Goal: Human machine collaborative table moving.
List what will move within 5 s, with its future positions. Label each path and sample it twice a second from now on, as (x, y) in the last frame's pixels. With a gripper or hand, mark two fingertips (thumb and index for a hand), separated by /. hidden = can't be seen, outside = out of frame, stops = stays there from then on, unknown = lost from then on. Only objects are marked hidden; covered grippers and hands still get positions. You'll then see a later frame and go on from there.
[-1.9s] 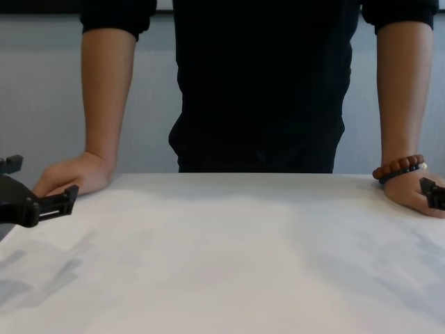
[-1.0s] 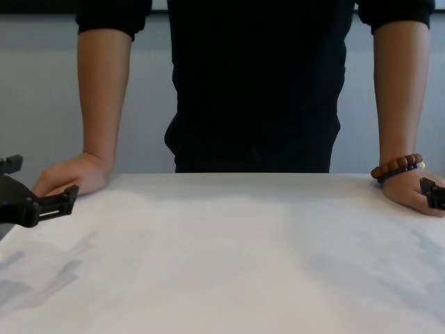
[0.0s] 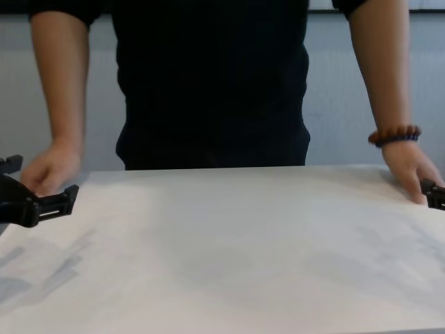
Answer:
left gripper: (19, 159)/(75, 188) (19, 159)/(75, 188) (19, 159)/(75, 188) (19, 159)/(75, 188) (19, 159)/(75, 188) (19, 159)/(75, 187) (14, 163)/(67, 192) (5, 195)/(38, 225) (0, 214)/(21, 245) outside outside
hand on the left: (40, 195)/(22, 193) (44, 194)/(29, 193) (50, 192)/(33, 193) (55, 190)/(33, 192) (60, 188)/(32, 192) (68, 185)/(35, 190) (87, 178)/(49, 183) (105, 176)/(53, 189) (122, 173)/(54, 194) (131, 172)/(50, 196) (128, 173)/(48, 198)
hand on the right: (419, 202)/(444, 197) (396, 191)/(434, 189) (395, 191)/(435, 189) (394, 187)/(432, 188) (392, 183)/(430, 186) (393, 181)/(430, 186) (404, 185)/(437, 189) (404, 185)/(437, 191) (403, 185)/(436, 192) (399, 182)/(431, 189) (397, 182)/(428, 187)

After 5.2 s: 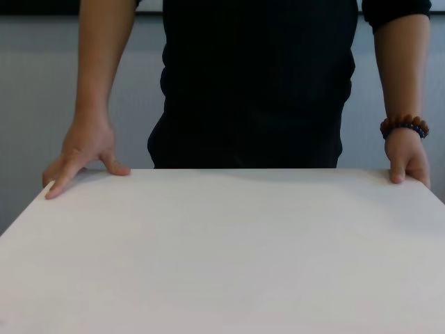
left gripper: outside (4, 290)/(3, 333) (8, 287)/(5, 333) (8, 283)/(6, 333) (8, 279)/(6, 333) (7, 276)/(5, 333) (5, 273)/(3, 333) (6, 274)/(4, 333) (10, 277)/(7, 333) (12, 277)/(9, 333) (9, 274)/(7, 333)
right gripper: outside outside outside outside (437, 281)/(440, 333) (436, 280)/(439, 333) (434, 277)/(437, 333) (433, 275)/(436, 333) stops
hand on the left: (128, 173)/(48, 198) (127, 172)/(47, 197) (127, 172)/(47, 197) (129, 172)/(49, 196) (131, 171)/(50, 195) (121, 172)/(50, 192) (102, 173)/(48, 186) (70, 172)/(58, 182) (61, 170)/(70, 177) (62, 169)/(73, 177) (67, 170)/(75, 177)
hand on the right: (396, 182)/(428, 187) (396, 181)/(428, 187) (397, 181)/(428, 187) (398, 181)/(430, 188) (399, 182)/(431, 189) (400, 183)/(431, 189) (399, 184)/(431, 189) (412, 183)/(434, 191) (422, 179)/(425, 186) (422, 174)/(411, 181) (419, 175)/(410, 181)

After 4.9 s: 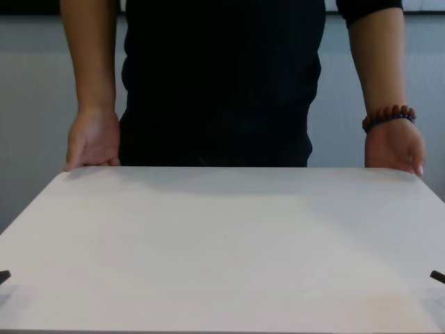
left gripper: (9, 274)/(7, 333) (10, 274)/(7, 333) (10, 274)/(7, 333) (10, 275)/(7, 333) (10, 276)/(8, 333) (13, 281)/(11, 331) (15, 285)/(14, 319) (16, 288)/(16, 309) (16, 290)/(16, 310) (16, 291)/(16, 311) (21, 292)/(21, 312)
right gripper: (432, 273)/(435, 333) (431, 273)/(435, 333) (431, 273)/(435, 333) (431, 273)/(435, 333) (430, 274)/(433, 333) (426, 281)/(428, 330) (423, 286)/(425, 319) (421, 290)/(422, 310) (421, 291)/(421, 311) (420, 293)/(420, 313) (423, 295)/(423, 314)
hand on the left: (67, 170)/(75, 177) (68, 172)/(75, 177) (77, 175)/(73, 177) (78, 177)/(72, 177) (78, 178)/(72, 177) (79, 177)/(73, 177) (78, 177)/(74, 177) (77, 177)/(75, 177) (73, 175)/(77, 176) (74, 173)/(78, 175) (77, 171)/(78, 173)
hand on the right: (419, 175)/(410, 181) (417, 175)/(409, 181) (415, 177)/(408, 181) (415, 176)/(407, 181) (414, 177)/(407, 181) (414, 177)/(408, 181) (414, 177)/(408, 181) (415, 177)/(408, 181) (416, 176)/(409, 180) (425, 180)/(416, 184) (434, 188)/(427, 188)

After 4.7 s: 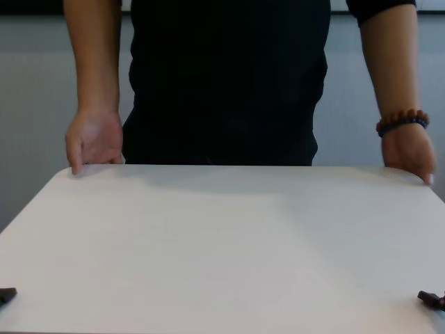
white pedestal table: (232, 248) (232, 247) (232, 245) (233, 238) (238, 224) (244, 206) (246, 190) (244, 179) (241, 172) (243, 166) (246, 169)
left gripper: (15, 292)/(15, 311) (25, 293)/(25, 312) (32, 291)/(32, 310) (37, 277)/(37, 295) (52, 253)/(52, 272) (77, 229)/(76, 248) (95, 209)/(94, 227) (96, 192)/(94, 210) (94, 183)/(92, 201) (103, 172)/(101, 189) (109, 174)/(108, 192)
right gripper: (419, 294)/(420, 314) (425, 295)/(425, 314) (431, 293)/(431, 313) (438, 283)/(438, 303) (444, 277)/(444, 296) outside (429, 219)/(429, 238) (416, 204)/(416, 222) (409, 197)/(410, 215) stops
hand on the left: (75, 173)/(79, 175) (79, 170)/(77, 173) (82, 166)/(76, 170) (86, 156)/(78, 160) (97, 142)/(86, 146) (111, 130)/(97, 134) (117, 122)/(103, 126) (118, 119)/(104, 123) (104, 115)/(100, 119) (86, 116)/(75, 121) (89, 121)/(75, 125)
hand on the right: (429, 183)/(419, 186) (438, 192)/(433, 190) (444, 198)/(444, 192) (444, 187)/(444, 183) (444, 170)/(444, 168) (444, 154)/(444, 151) (444, 146)/(444, 143) (444, 143)/(444, 141) (442, 141)/(444, 140) (442, 142)/(444, 142) (442, 145)/(444, 146)

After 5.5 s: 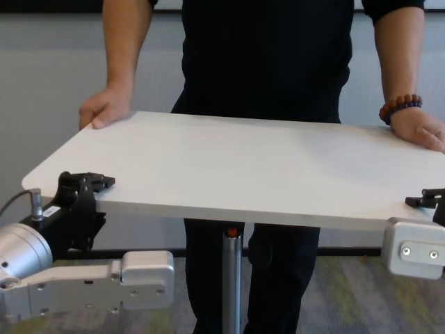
white pedestal table: (249, 173) (247, 182) (249, 192) (248, 198) (248, 202) stops
left gripper: (114, 181)/(113, 198) (116, 194)/(115, 210) (119, 207)/(117, 224) (118, 217)/(117, 233) (123, 223)/(122, 240) (128, 227)/(127, 243) (130, 230)/(129, 246) (129, 229)/(128, 245) (127, 228)/(126, 244) (128, 229)/(126, 245) (128, 227)/(126, 248)
right gripper: (406, 201)/(407, 219) (401, 212)/(401, 230) (398, 220)/(399, 237) (394, 227)/(395, 244) (394, 232)/(395, 249) (394, 233)/(395, 249) (395, 234)/(395, 251) (392, 235)/(393, 251) (390, 235)/(391, 252) (390, 235)/(391, 252) (390, 233)/(391, 256)
hand on the left: (96, 127)/(81, 131) (96, 134)/(82, 138) (99, 146)/(86, 150) (99, 153)/(86, 156) (101, 157)/(87, 161) (103, 160)/(89, 164) stops
hand on the right: (441, 150)/(444, 150) (436, 157)/(441, 158) (435, 163)/(439, 164) (432, 167)/(436, 168) (431, 170)/(435, 170) stops

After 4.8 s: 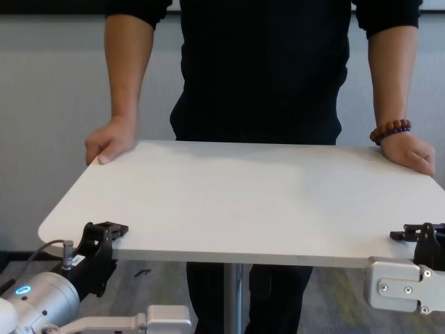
left gripper: (128, 229)/(127, 245) (129, 223)/(125, 253) (130, 216)/(124, 262) (131, 214)/(125, 267) (132, 219)/(125, 274) (131, 225)/(123, 283) (130, 229)/(121, 292) (111, 241)/(113, 315) (95, 193)/(123, 264) (117, 170)/(154, 223) (119, 143)/(161, 193)
right gripper: (390, 235)/(391, 252) (391, 229)/(391, 261) (393, 221)/(389, 273) (393, 220)/(389, 273) (392, 222)/(389, 276) (391, 226)/(387, 282) (394, 243)/(390, 310) (405, 262)/(400, 333) (415, 211)/(386, 287) (386, 170)/(352, 232) (375, 150)/(342, 211)

